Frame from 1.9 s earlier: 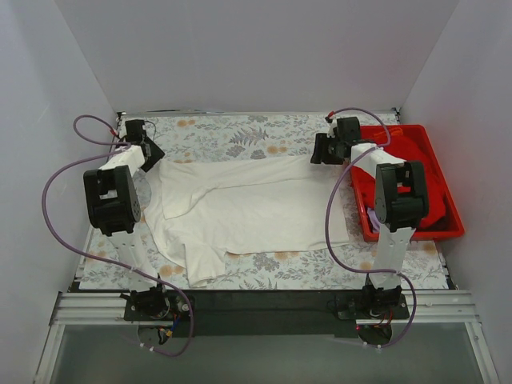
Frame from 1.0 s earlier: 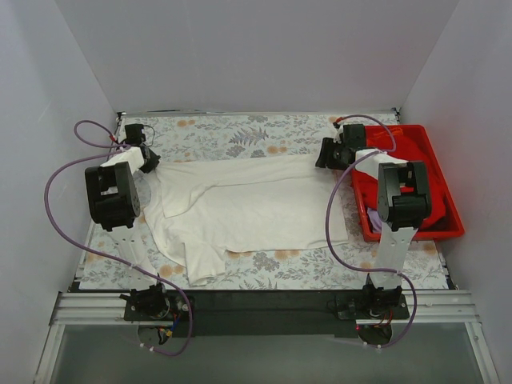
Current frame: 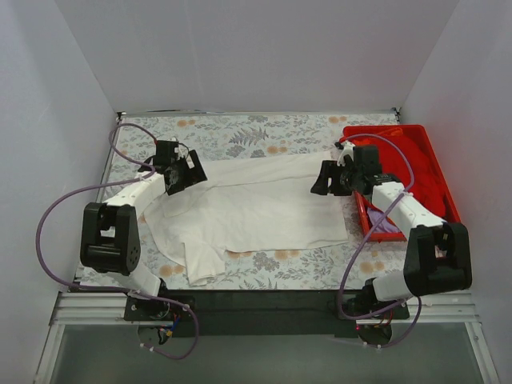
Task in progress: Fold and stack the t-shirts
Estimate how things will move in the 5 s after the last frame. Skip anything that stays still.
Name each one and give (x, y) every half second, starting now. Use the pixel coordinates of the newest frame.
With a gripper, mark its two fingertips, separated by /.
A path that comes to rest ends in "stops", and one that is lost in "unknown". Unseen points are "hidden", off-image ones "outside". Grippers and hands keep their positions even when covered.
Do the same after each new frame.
robot's left gripper: (184, 188)/(206, 178) (197, 199)/(219, 193) (216, 221)/(236, 216) (195, 186)/(217, 178) (203, 192)/(222, 185) (211, 206)/(229, 199) (211, 186)/(226, 180) (217, 199)/(229, 195) (198, 175)/(211, 168) (176, 190)/(189, 182) (173, 191)/(187, 183)
robot's right gripper: (312, 190)/(326, 190) (314, 206)/(329, 205) (314, 207)/(328, 206) (313, 205)/(327, 205) (313, 206)/(327, 206) (313, 212)/(327, 211) (313, 212)/(327, 211) (313, 211)/(327, 211) (316, 187)/(329, 188) (325, 173)/(333, 176) (329, 173)/(336, 176)

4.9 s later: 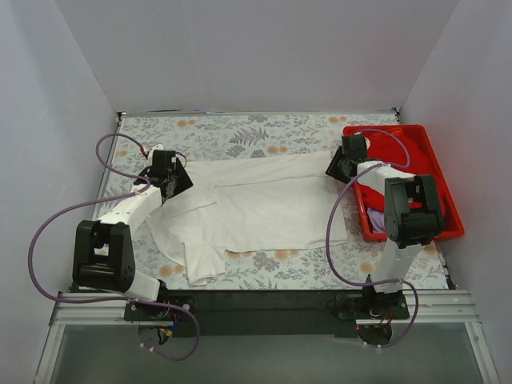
white t-shirt: (243, 210) (243, 210) (243, 210) (243, 210) (244, 210) (245, 210) (245, 210) (243, 207) (239, 199) stops
robot's left gripper: (173, 191)/(187, 183) (174, 191)/(188, 183) (174, 191)/(188, 183) (174, 191)/(188, 183) (174, 192)/(188, 184) (167, 191)/(181, 182) (155, 172)/(166, 163) (156, 169)/(158, 167) (153, 159)/(159, 154) (140, 169)/(153, 156) (152, 226)/(162, 216)
robot's right gripper: (329, 173)/(336, 176) (329, 172)/(335, 175) (330, 172)/(334, 174) (332, 173)/(332, 173) (335, 168)/(335, 168) (335, 175)/(339, 176) (327, 149)/(334, 150) (321, 156)/(327, 156) (320, 145)/(326, 146) (311, 140)/(323, 140) (307, 215)/(317, 214)

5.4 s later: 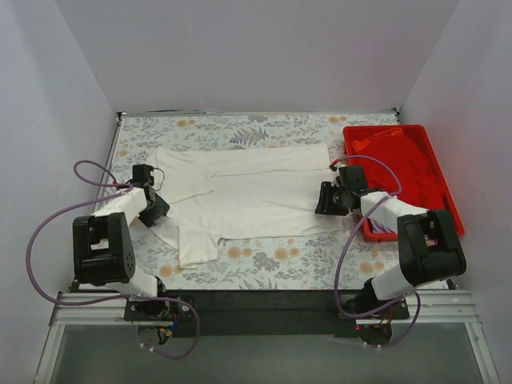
robot's left gripper: (154, 223)/(163, 215) (151, 216)/(163, 205) (150, 228)/(157, 222) (150, 228)/(158, 221) (155, 224)/(157, 222) (151, 223)/(153, 221) (156, 222)/(157, 220) stops
robot's right gripper: (317, 211)/(326, 212) (319, 206)/(330, 207) (316, 214)/(328, 214) (317, 221)/(328, 220) (318, 221)/(329, 220) (326, 225)/(340, 225) (333, 229)/(346, 230) (336, 229)/(347, 230) (334, 224)/(344, 226) (335, 224)/(342, 225) (342, 230)/(342, 230)

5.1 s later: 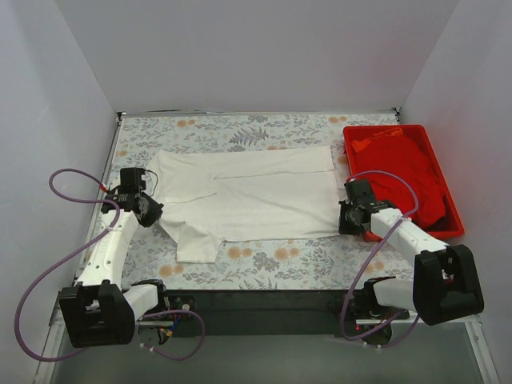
robot's right gripper: (343, 232)/(343, 232) (343, 235)/(346, 235) (344, 242)/(350, 243) (346, 234)/(352, 235) (346, 234)/(351, 235) (345, 235)/(349, 236) (342, 234)/(346, 236) (343, 234)/(349, 236) (341, 234)/(347, 236) (344, 235)/(344, 235) (346, 231)/(346, 231)

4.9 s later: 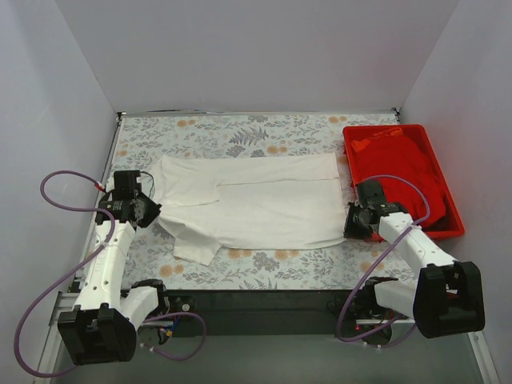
white t-shirt: (246, 205) (243, 199) (245, 190) (245, 188) (245, 186) stops
robot's left gripper: (155, 215)/(157, 213) (156, 212)/(158, 211) (154, 199)/(155, 198) (155, 196)/(156, 194) (155, 197)/(156, 196) (154, 199)/(159, 194) (151, 202)/(170, 185) (179, 234)/(196, 225) (189, 229)/(190, 228) (192, 172)/(194, 172) (193, 168)/(195, 168)
robot's right gripper: (346, 235)/(346, 235) (343, 209)/(343, 209) (343, 196)/(343, 196) (342, 192)/(342, 192) (339, 187)/(339, 187) (338, 188)/(339, 188) (336, 183)/(351, 186) (325, 214)/(341, 215) (324, 220)/(339, 221) (322, 219)/(337, 219) (321, 217)/(334, 217)

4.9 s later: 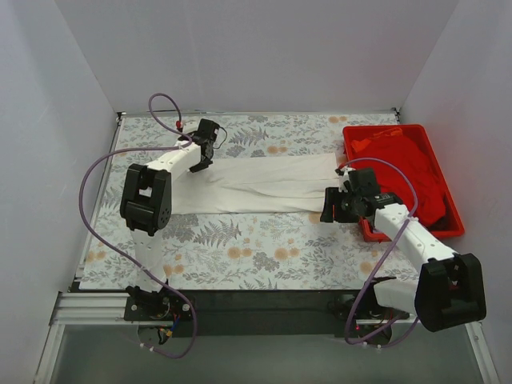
robot's left gripper: (194, 169)/(195, 169) (177, 171)/(196, 159) (161, 216)/(180, 201) (161, 217)/(181, 204) (161, 217)/(180, 203) (161, 217)/(181, 204) (161, 217)/(181, 204) (161, 217)/(180, 204) (145, 225)/(157, 207) (150, 221)/(159, 208) (145, 218)/(146, 216)
robot's right gripper: (321, 219)/(335, 219) (317, 202)/(329, 203) (316, 201)/(320, 201) (313, 194)/(317, 195) (307, 177)/(315, 177) (276, 195)/(289, 184) (289, 183)/(302, 171) (321, 177)/(335, 170) (317, 202)/(329, 200) (319, 202)/(330, 202) (326, 208)/(337, 209)

